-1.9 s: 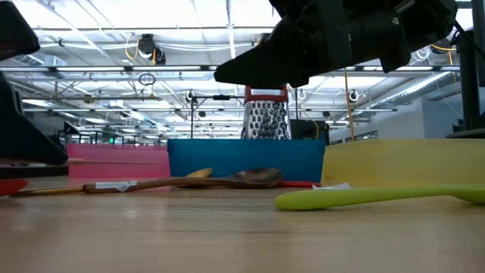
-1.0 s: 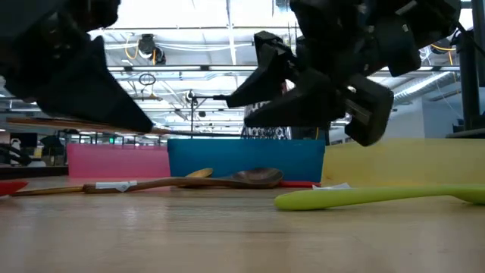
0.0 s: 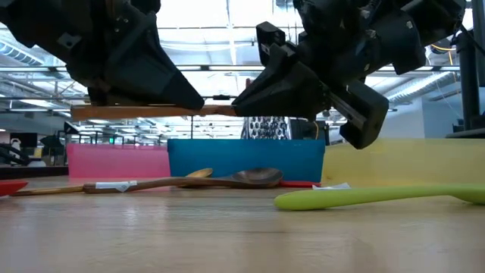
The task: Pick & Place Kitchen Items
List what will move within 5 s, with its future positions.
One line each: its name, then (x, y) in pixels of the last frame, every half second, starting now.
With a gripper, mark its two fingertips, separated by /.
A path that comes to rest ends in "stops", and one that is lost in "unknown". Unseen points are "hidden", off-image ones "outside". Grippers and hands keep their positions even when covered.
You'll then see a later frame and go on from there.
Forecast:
flat wooden spatula: (182, 111) (192, 121) (231, 100) (288, 77) (344, 67) hidden hidden hidden hidden hidden hidden
robot's left gripper: (200, 105)/(203, 102) (226, 79)/(229, 74) (216, 14)/(218, 7) (215, 18)/(217, 13) (214, 20)/(216, 14) (214, 19)/(216, 14) (215, 20)/(217, 15) (221, 29)/(223, 24) (222, 29)/(224, 25) (222, 65)/(224, 63) (200, 122)/(204, 123)
robot's right gripper: (232, 123)/(231, 122) (236, 130)/(236, 130) (253, 95)/(253, 95) (298, 74)/(298, 74) (344, 70)/(344, 70) (381, 96)/(381, 96) (403, 134)/(403, 134) (381, 161)/(382, 161) (375, 164)/(380, 162) (328, 118)/(333, 116) (318, 97)/(317, 102)

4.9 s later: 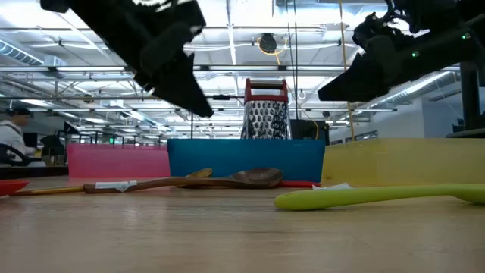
dark wooden spoon with tape: (186, 181) (186, 181) (186, 181) (186, 181) (187, 181) (187, 174) (173, 133) (159, 93) (148, 104) (135, 120) hidden
robot's left gripper: (208, 113)/(212, 113) (181, 136)/(181, 136) (186, 148)/(187, 149) (181, 176)/(183, 179) (180, 189)/(181, 193) (184, 178)/(185, 179) (180, 83)/(181, 82) (155, 82)/(155, 81) (143, 104)/(144, 104) (129, 116)/(131, 117) (125, 142)/(126, 143)
robot's right gripper: (316, 99)/(318, 103) (329, 91)/(323, 100) (343, 95)/(334, 105) (345, 93)/(335, 103) stops

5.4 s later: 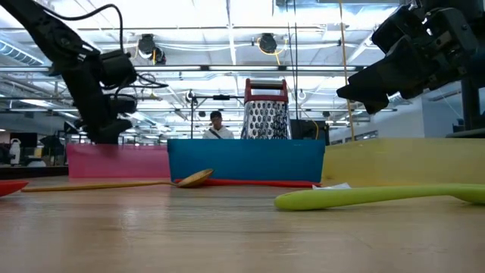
robot's left gripper: (117, 156)/(118, 157) (119, 159)/(122, 160) (122, 156)/(126, 157) (149, 140)/(152, 140) (187, 93)/(188, 90) (193, 81)/(193, 77) (193, 75)/(192, 70) (192, 70)/(190, 65) (185, 58)/(181, 52) (177, 74)/(174, 67) (148, 92)/(146, 87)

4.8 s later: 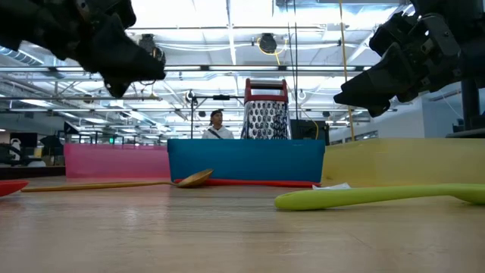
thin light wooden spoon: (119, 184) (119, 184) (119, 184) (119, 184) (126, 177) (136, 157) (150, 104) (151, 95) (142, 117) (136, 136) hidden
robot's left gripper: (166, 74)/(164, 67) (138, 104)/(137, 100) (148, 154)/(147, 153) (140, 184)/(140, 185) (139, 187)/(139, 188) (154, 157)/(154, 157) (164, 89)/(164, 89) (163, 92)/(164, 92) (156, 110)/(156, 111) (140, 136)/(140, 136) (139, 157)/(140, 158)

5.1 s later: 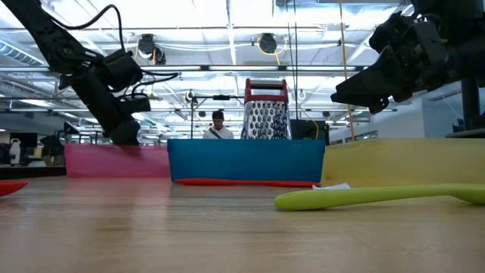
robot's left gripper: (141, 158)/(142, 159) (142, 157)/(142, 158) (141, 157)/(143, 158) (146, 148)/(148, 149) (155, 122)/(157, 122) (163, 106)/(164, 105) (164, 96)/(164, 93) (155, 84)/(154, 80) (143, 76)/(142, 70) (146, 73)/(143, 69) (94, 90)/(88, 84)
robot's right gripper: (333, 96)/(329, 104) (333, 97)/(329, 105) (333, 98)/(329, 105) (333, 98)/(329, 105) (333, 98)/(329, 105) (333, 98)/(329, 105) (333, 98)/(329, 105) (333, 98)/(329, 105) (333, 98)/(329, 105) (334, 101)/(330, 108) (340, 112)/(336, 118)

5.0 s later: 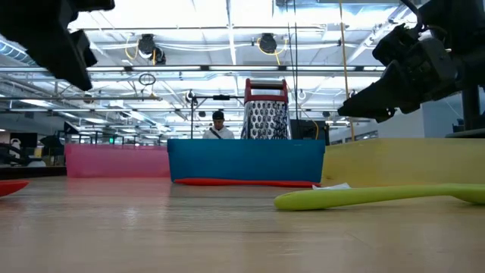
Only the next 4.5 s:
red silicone spoon: (4, 187) (4, 187) (4, 187) (12, 170) (23, 149) (74, 152) (92, 156) (123, 109) (129, 106) (127, 112)
robot's left gripper: (94, 90)/(88, 84) (19, 114)/outside outside outside (8, 169)/(4, 169) (85, 160)/(84, 160) (116, 159)/(115, 160) (139, 111)/(139, 111) (145, 100)/(146, 101) (137, 108)/(139, 110)
robot's right gripper: (340, 112)/(336, 118) (340, 111)/(336, 117) (340, 111)/(336, 117) (339, 106)/(334, 113) (339, 106)/(334, 113) (339, 106)/(334, 113) (338, 106)/(334, 113) (338, 104)/(333, 111) (336, 99)/(332, 107) (336, 99)/(332, 106)

